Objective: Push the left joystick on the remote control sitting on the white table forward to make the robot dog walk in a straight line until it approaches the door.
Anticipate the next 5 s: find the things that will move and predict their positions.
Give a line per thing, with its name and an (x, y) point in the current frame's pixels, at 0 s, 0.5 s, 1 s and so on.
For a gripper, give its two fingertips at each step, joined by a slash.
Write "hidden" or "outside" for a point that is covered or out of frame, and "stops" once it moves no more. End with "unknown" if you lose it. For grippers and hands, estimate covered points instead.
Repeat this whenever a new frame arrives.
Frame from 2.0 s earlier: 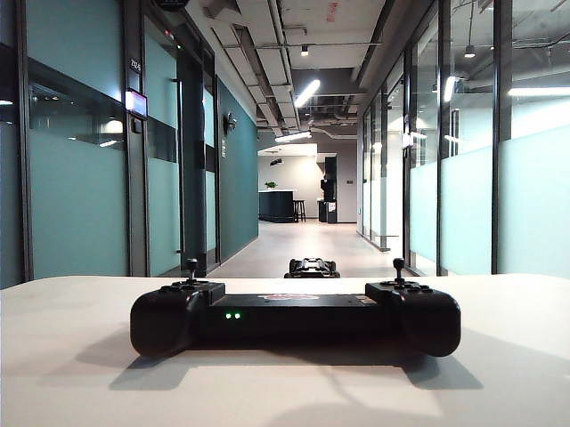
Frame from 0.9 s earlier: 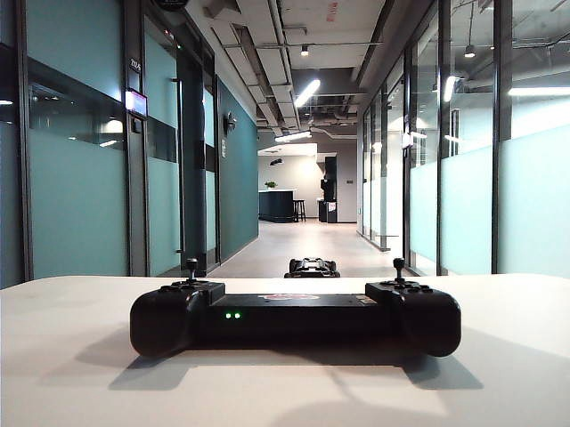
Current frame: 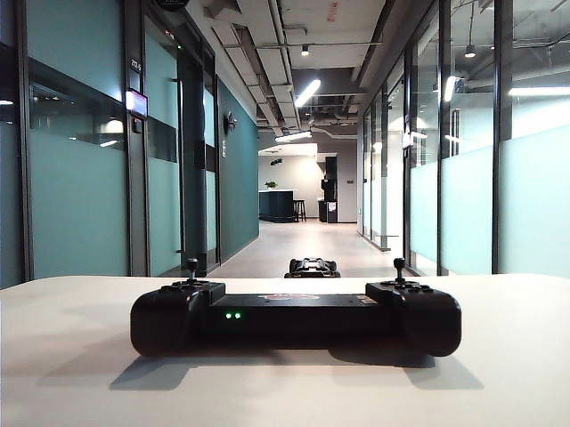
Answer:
black remote control: (296, 318) (296, 318) (296, 318) (296, 318) (296, 318) (296, 318) (296, 318) (297, 316) (299, 312) (309, 311) (323, 313)
robot's left gripper: outside (71, 68)/(71, 68) (131, 70)/(131, 70) (132, 71)/(132, 71) (133, 70)/(133, 70) (135, 68)/(135, 68) (135, 68)/(135, 68) (135, 68)/(135, 68) (135, 68)/(135, 68) (138, 67)/(138, 67) (175, 117)/(175, 117)
robot's right gripper: outside (490, 55)/(490, 55) (441, 145)/(443, 146) (383, 207)/(463, 236) (381, 274)/(478, 292) (376, 323)/(462, 332) (370, 334)/(459, 344) (368, 330)/(450, 339) (382, 331)/(445, 337) (396, 332)/(449, 338) (427, 336)/(481, 338)

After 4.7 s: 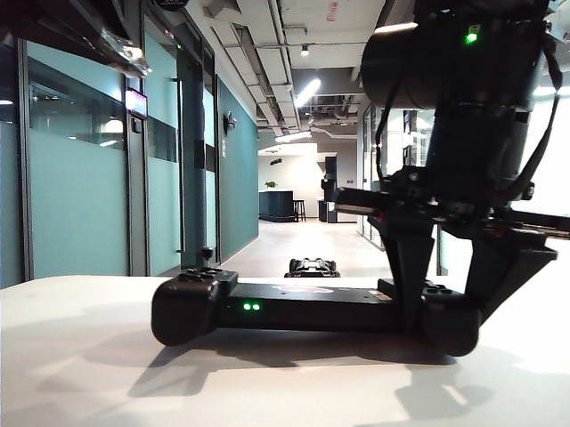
black remote control: (315, 311) (330, 313) (334, 314) stops
robot dog: (313, 270) (313, 270) (313, 270) (313, 270) (313, 270) (308, 269) (305, 268) (307, 267) (312, 262) (319, 254) (324, 248)
robot's left gripper: (146, 73)/(146, 73) (211, 154)/(211, 154) (231, 248)/(231, 248) (244, 275)/(244, 275) (246, 274)/(246, 274) (230, 279)/(230, 279) (236, 280)/(236, 280) stops
robot's right gripper: (410, 335)/(462, 340) (427, 335)/(481, 338) stops

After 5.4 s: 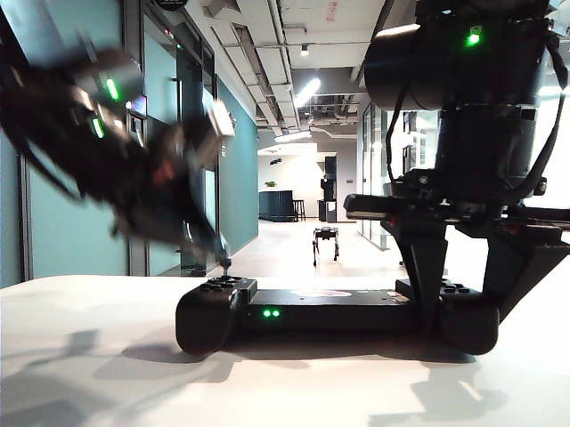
black remote control: (337, 314) (334, 314) (325, 311) (320, 311) stops
robot's left gripper: (230, 262)/(230, 262) (147, 60)/(147, 60) outside outside outside outside outside outside outside outside outside
robot's right gripper: (427, 335)/(481, 337) (423, 333)/(476, 335) (393, 323)/(471, 328) (405, 240)/(480, 241) (472, 107)/(473, 107) (462, 77)/(462, 77) stops

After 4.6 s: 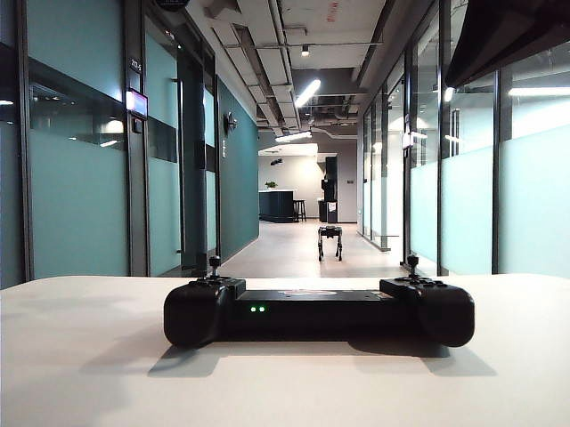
robot's right gripper: (460, 77)/(460, 77) (460, 77)/(460, 77) (460, 77)/(460, 77) (460, 77)/(460, 77) (460, 77)/(460, 77) (460, 77)/(460, 77) (460, 77)/(460, 77) (460, 77)/(460, 77) (460, 77)/(460, 77) (482, 67)/(482, 67) outside

